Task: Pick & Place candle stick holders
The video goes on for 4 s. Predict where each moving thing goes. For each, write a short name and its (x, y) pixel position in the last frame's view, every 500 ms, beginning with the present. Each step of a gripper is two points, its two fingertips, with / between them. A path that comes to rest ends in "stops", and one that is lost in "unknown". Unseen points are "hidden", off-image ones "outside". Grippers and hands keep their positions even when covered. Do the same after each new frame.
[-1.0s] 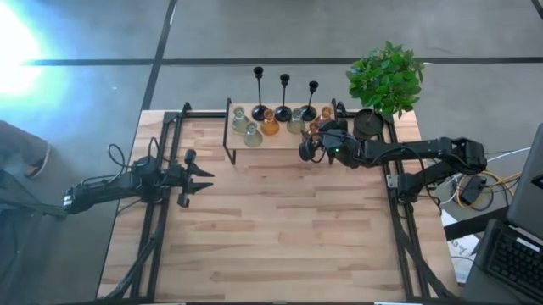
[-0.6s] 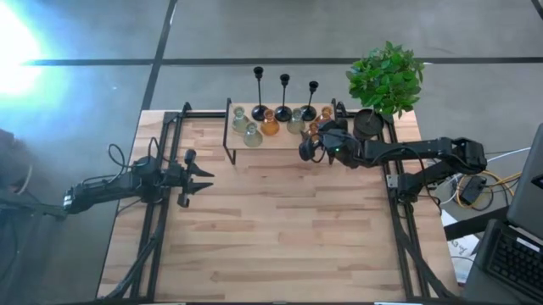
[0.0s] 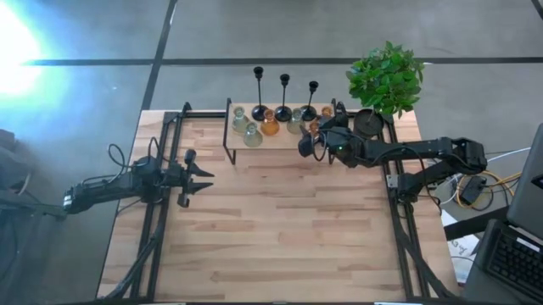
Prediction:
robot's right gripper: (300, 124)/(315, 115) (312, 118)/(326, 107) (334, 154)/(334, 150) (347, 172)/(347, 172) (348, 174)/(348, 174) (343, 179)/(343, 178) stops

